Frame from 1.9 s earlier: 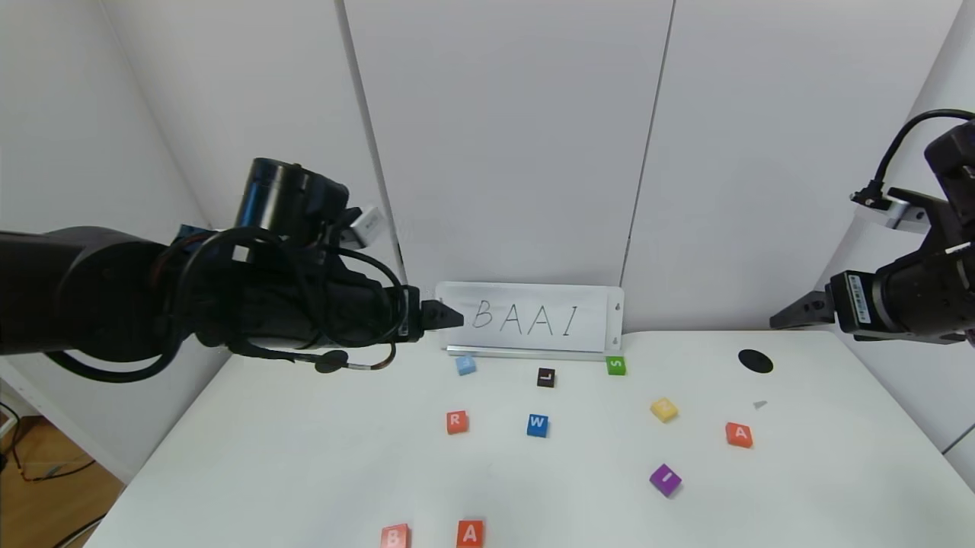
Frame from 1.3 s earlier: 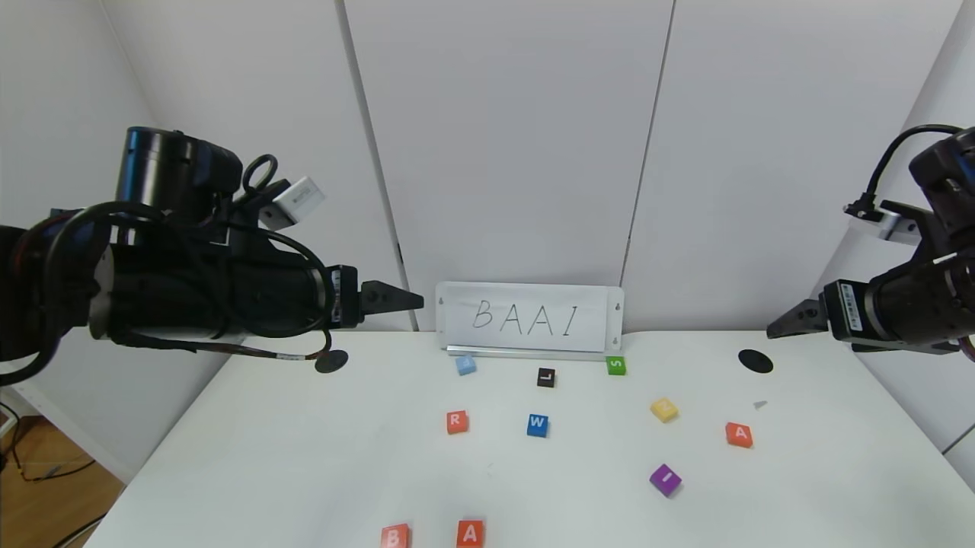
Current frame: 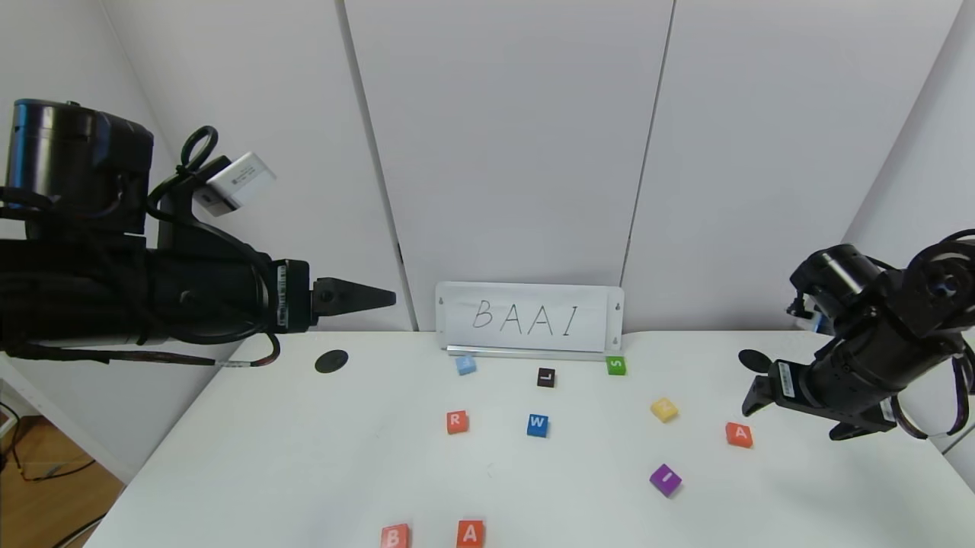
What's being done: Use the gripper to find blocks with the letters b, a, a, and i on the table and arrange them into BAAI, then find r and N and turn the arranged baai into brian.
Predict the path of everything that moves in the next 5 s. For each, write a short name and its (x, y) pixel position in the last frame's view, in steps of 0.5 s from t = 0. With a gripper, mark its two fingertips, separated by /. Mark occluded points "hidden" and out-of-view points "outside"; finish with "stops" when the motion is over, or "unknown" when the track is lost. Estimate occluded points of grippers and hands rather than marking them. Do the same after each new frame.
red letter A block: (739, 435) (739, 435) (739, 435) (739, 435) (739, 435) (741, 436) (744, 435) (747, 431) (750, 426) (715, 428) (663, 432)
robot's right gripper: (755, 421)/(845, 447) (739, 431)/(823, 457) (723, 429)/(798, 456) (721, 429)/(794, 457) (721, 430)/(794, 456) (722, 431)/(792, 456) (745, 442)/(769, 450) (747, 442)/(768, 449) (745, 428)/(767, 436) (717, 424)/(740, 429) (654, 434)/(677, 436)

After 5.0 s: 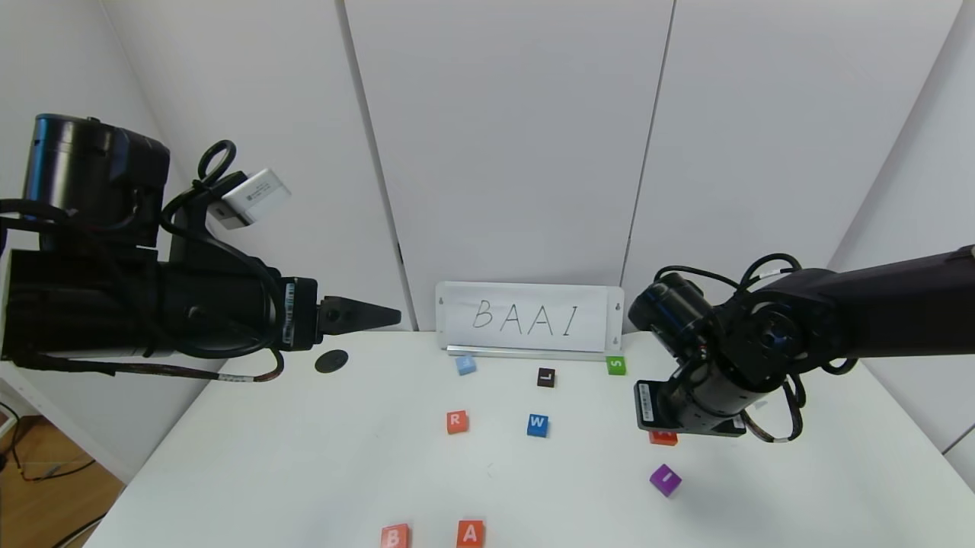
red letter A block: (663, 432) (609, 449) (564, 475) (537, 500) (546, 524) (548, 529) (548, 531) stops
robot's right gripper: (654, 434)/(677, 436) (599, 451)/(621, 451) (552, 479)/(575, 478) (526, 503)/(549, 502) (536, 530)/(559, 529) (538, 531)/(561, 531) (537, 534)/(560, 534) (534, 536)/(559, 536) (518, 536)/(575, 536) (512, 538)/(583, 537) (526, 531)/(603, 531)

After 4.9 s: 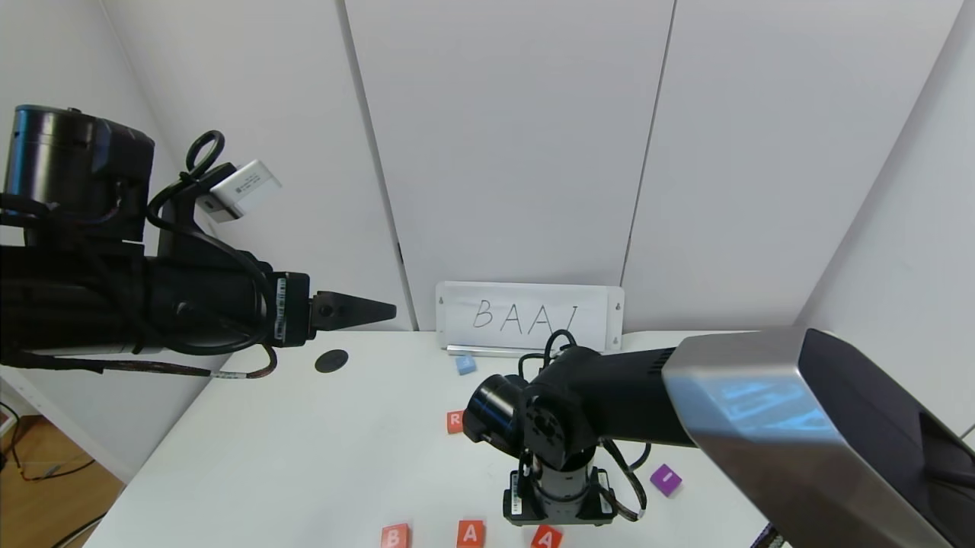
robot's left gripper: (327, 307)/(392, 309) (325, 306)/(390, 309) (321, 303)/(386, 305) (319, 303)/(384, 304) (313, 300)/(378, 300) (311, 299)/(376, 299) (309, 298)/(374, 298) stops
robot's right gripper: (522, 532)/(597, 533) (555, 523)/(637, 527) (577, 536)/(662, 538) outside outside outside outside outside (565, 534)/(645, 536) (575, 491)/(656, 495) (614, 444)/(696, 467)

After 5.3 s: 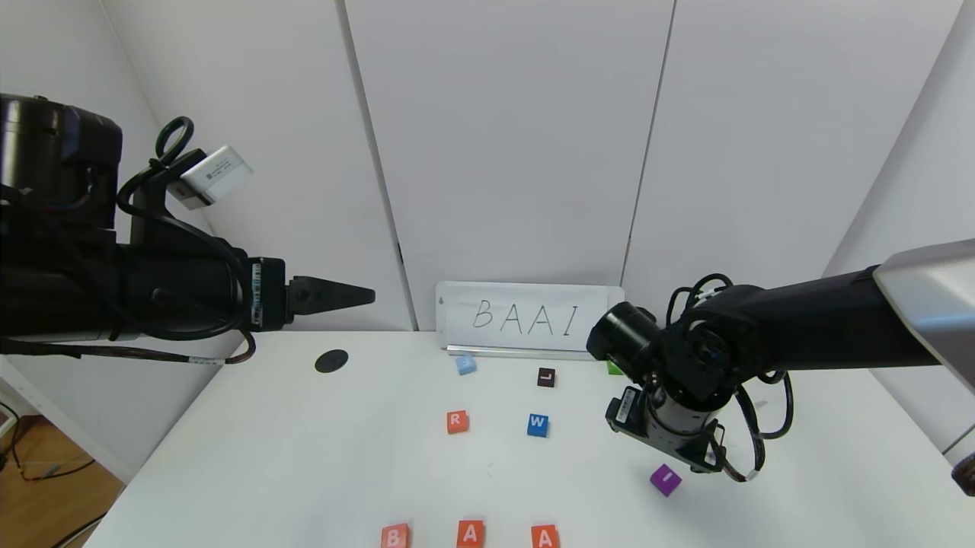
robot's right gripper: (621, 436)/(698, 475) (633, 445)/(708, 491) (639, 453)/(710, 502) (644, 462)/(717, 513) (643, 463)/(714, 513) (643, 466)/(714, 516) (648, 472)/(709, 515) (667, 487)/(688, 501) (667, 488)/(687, 501) (663, 490)/(686, 502) (658, 504)/(682, 512)

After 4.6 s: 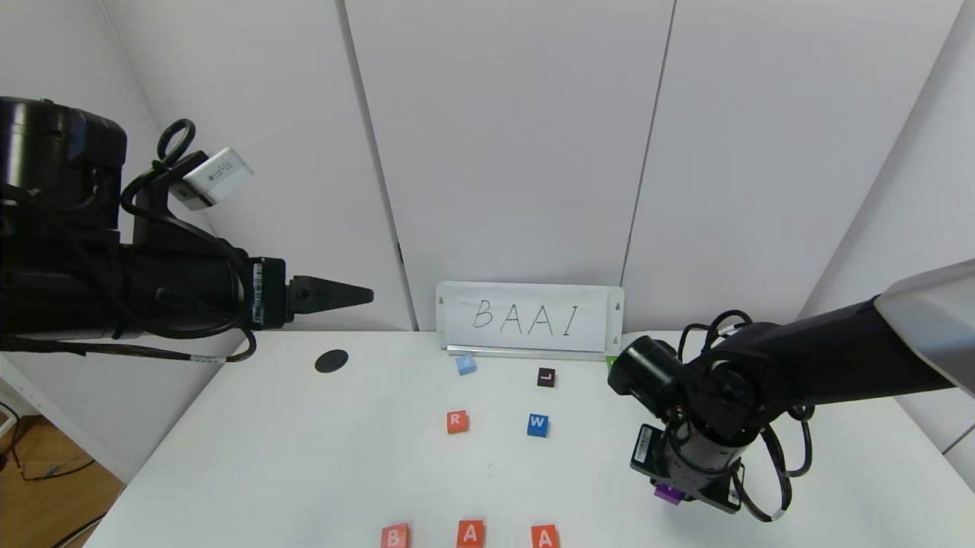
purple letter I block: (670, 490) (660, 500) (644, 507) (632, 515) (626, 526) (624, 532) (619, 537) (619, 537) hidden hidden hidden
robot's right gripper: (663, 493)/(687, 504) (654, 506)/(678, 513) (636, 517)/(659, 521) (625, 522)/(648, 525) (618, 536)/(641, 537) (618, 541)/(641, 542) (600, 544)/(653, 546) (592, 544)/(662, 546) (600, 544)/outside outside outside

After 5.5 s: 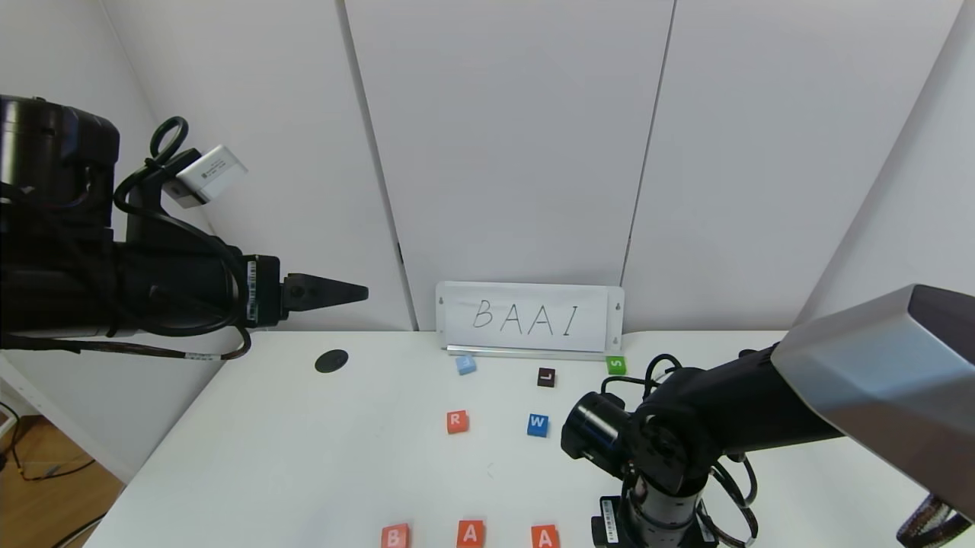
robot's left gripper: (297, 291)/(362, 291) (296, 291)/(360, 290) (295, 290)/(361, 290) (295, 291)/(360, 289) (294, 290)/(359, 289) (293, 289)/(358, 288) (292, 289)/(357, 288) (292, 289)/(357, 287) (292, 289)/(357, 287) (291, 287)/(356, 286) (219, 304)/(295, 305)
robot's right gripper: outside outside (605, 537)/(686, 541) outside outside outside outside outside (615, 540)/(698, 544) (617, 507)/(701, 513) (674, 445)/(777, 457)

